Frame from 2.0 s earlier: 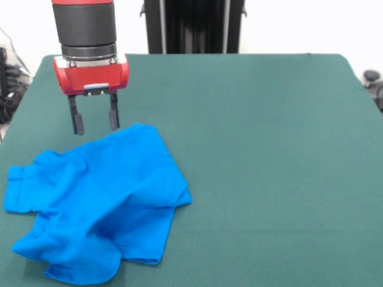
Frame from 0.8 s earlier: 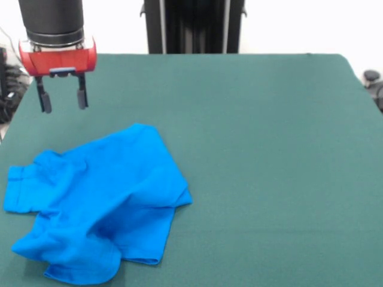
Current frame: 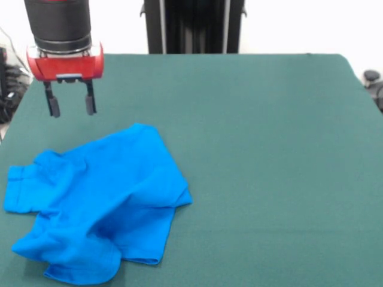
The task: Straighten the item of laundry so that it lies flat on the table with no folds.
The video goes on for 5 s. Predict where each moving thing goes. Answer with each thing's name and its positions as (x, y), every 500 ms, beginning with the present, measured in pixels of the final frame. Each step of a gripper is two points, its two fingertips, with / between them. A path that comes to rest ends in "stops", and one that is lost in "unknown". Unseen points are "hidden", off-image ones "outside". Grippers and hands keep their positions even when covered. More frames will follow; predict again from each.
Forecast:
gripper: (90, 113)/(63, 114) (110, 125)/(86, 123) (125, 137)/(103, 133) (140, 146)/(118, 143) (137, 152)/(114, 146) (126, 159)/(102, 151) (115, 173)/(93, 164) (126, 182)/(103, 173) (142, 186)/(119, 177) (153, 196)/(130, 186) (154, 204)/(131, 193)

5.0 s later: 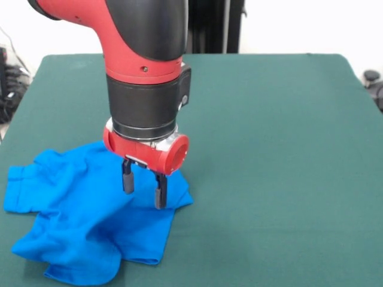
gripper: (154, 205)/(131, 193) (156, 205)/(132, 193) (159, 207)/(134, 196) (168, 215)/(144, 202) (174, 219)/(149, 205) (174, 219)/(149, 205) (173, 220)/(148, 205) (172, 228)/(148, 213) (173, 240)/(150, 226) (176, 245)/(154, 231) (171, 255)/(149, 241)

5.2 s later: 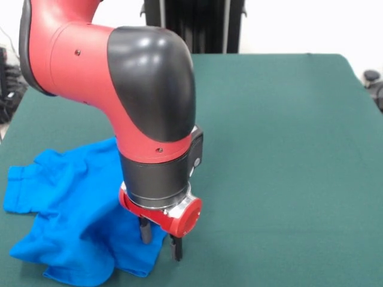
blue T-shirt: (101, 204) (101, 207) (101, 208) (101, 209) (101, 209) (102, 208) (103, 208) (106, 208) (108, 210) (113, 213) (117, 215)
gripper: (169, 259)/(148, 245) (166, 269)/(144, 254) (151, 271)/(151, 271) (151, 272)/(151, 272) (152, 273)/(152, 273) (154, 260)/(154, 260) (154, 248)/(154, 248) (163, 242)/(163, 242) (167, 252)/(167, 252) (186, 262)/(186, 262) (204, 263)/(204, 263)

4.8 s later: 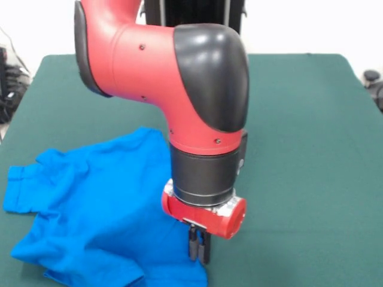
blue T-shirt: (116, 214) (117, 215) (118, 215) (123, 217) (126, 218) (126, 218) (127, 219) (133, 220) (143, 222) (148, 224) (150, 224)
gripper: (195, 263)/(195, 263) (203, 262)/(203, 262) (204, 262)/(204, 262) (224, 261)/(224, 261) (236, 260)/(236, 260) (237, 260)/(237, 260) (236, 260)/(236, 260) (247, 256)/(247, 256) (267, 254)/(267, 254) (271, 254)/(271, 254) (271, 255)/(271, 255)

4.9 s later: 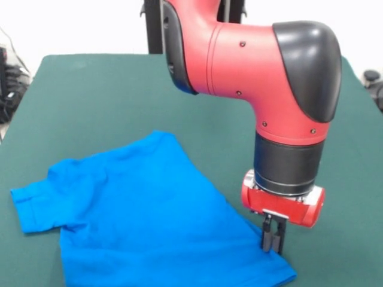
blue T-shirt: (149, 224) (160, 226) (172, 227) stops
gripper: (271, 255)/(271, 255) (286, 251)/(286, 251) (304, 246)/(304, 246) (305, 246)/(305, 246) (304, 246)/(304, 246) (316, 253)/(297, 244) (320, 257)/(291, 245) (320, 257)/(291, 245) (322, 249)/(294, 237) (323, 245)/(294, 233) (283, 247)/(256, 234)

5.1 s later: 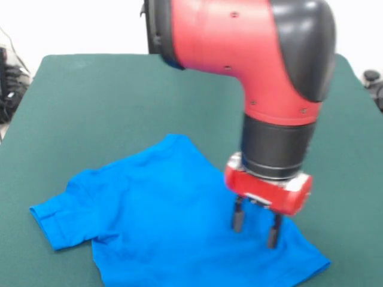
gripper: (267, 248)/(241, 235) (213, 247)/(190, 232) (197, 235)/(176, 222) (180, 221)/(161, 209) (181, 219)/(161, 208) (186, 203)/(165, 192) (180, 198)/(158, 188) (149, 193)/(129, 182) (109, 191)/(91, 180) (92, 195)/(74, 184) (98, 202)/(81, 191)

